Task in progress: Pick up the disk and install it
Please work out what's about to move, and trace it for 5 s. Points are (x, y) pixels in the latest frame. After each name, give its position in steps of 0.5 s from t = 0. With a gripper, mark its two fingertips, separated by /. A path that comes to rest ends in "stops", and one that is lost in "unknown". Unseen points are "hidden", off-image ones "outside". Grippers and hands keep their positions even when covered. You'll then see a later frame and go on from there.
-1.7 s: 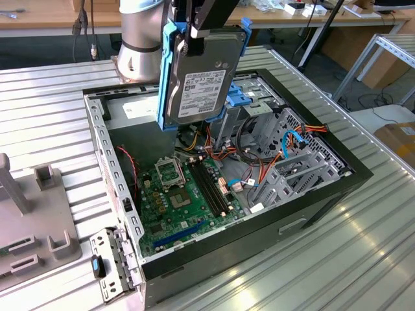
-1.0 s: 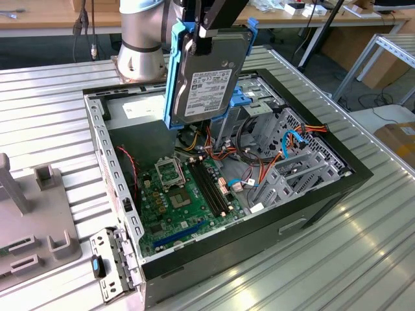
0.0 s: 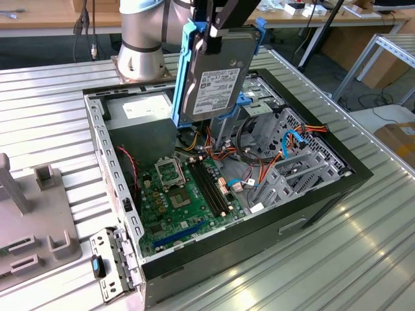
hard disk in blue caddy: (217, 74) (218, 76) (219, 77) (220, 78) (223, 81) (226, 85) (227, 86) (229, 89) (234, 96) (241, 104) (248, 108)
gripper: (202, 41)/(212, 52) (204, 43)/(215, 55) (205, 44)/(215, 56) (205, 44)/(216, 57) (207, 47)/(218, 59) (211, 52)/(223, 64) (213, 53)/(224, 66) (214, 54)/(225, 67) (220, 61)/(232, 74) (225, 67)/(237, 81) (234, 79)/(247, 93)

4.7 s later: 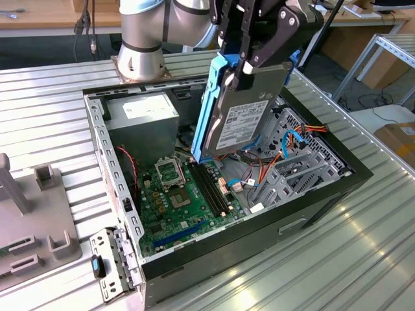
hard disk in blue caddy: (244, 107) (250, 109) (256, 112) (266, 111) (277, 108) (289, 105) (300, 102) (309, 102) (314, 106) (318, 110) (323, 113)
gripper: (228, 71)/(240, 85) (235, 81)/(249, 96) (239, 80)/(252, 95) (257, 78)/(270, 91) (278, 74)/(291, 87) (294, 71)/(308, 84) (302, 70)/(316, 82) (313, 68)/(327, 79) (321, 66)/(335, 78) (328, 71)/(342, 83) (335, 80)/(350, 92)

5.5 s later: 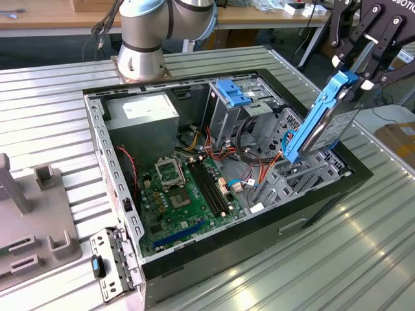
hard disk in blue caddy: (327, 117) (325, 123) (323, 128) (321, 132) (317, 134) (315, 135) (316, 133) (315, 133) (314, 133) stops
gripper: (336, 84)/(351, 97) (333, 88)/(348, 101) (331, 96)/(345, 108) (328, 102)/(342, 114) (327, 104)/(341, 116) (321, 106)/(334, 118) (321, 106)/(334, 118) (322, 103)/(335, 115) (320, 103)/(333, 115) (319, 106)/(332, 118) (318, 108)/(331, 120)

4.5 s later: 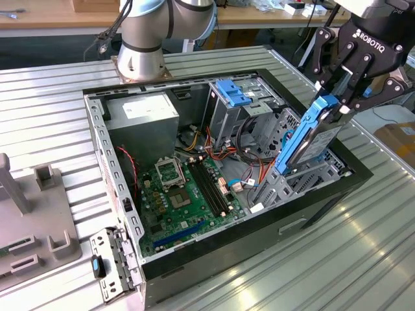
hard disk in blue caddy: (313, 133) (312, 135) (311, 137) (310, 139) (309, 141) (309, 142) (309, 143) (306, 146) (303, 152) (298, 161) (293, 170)
gripper: (319, 106)/(332, 118) (318, 108)/(331, 120) (320, 106)/(333, 118) (319, 108)/(331, 120) (315, 116)/(326, 128) (315, 116)/(327, 128) (313, 117)/(325, 130) (309, 123)/(321, 135) (307, 126)/(318, 138) (303, 131)/(315, 143) (301, 135)/(313, 146)

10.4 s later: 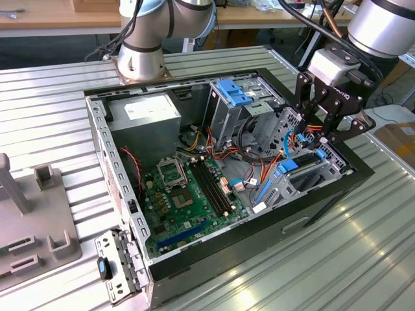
gripper: (301, 132)/(314, 145) (304, 130)/(318, 143) (307, 129)/(321, 142) (309, 127)/(323, 140) (311, 125)/(325, 137) (313, 124)/(328, 136) (314, 124)/(330, 135) (320, 122)/(336, 132) (323, 122)/(339, 131) stops

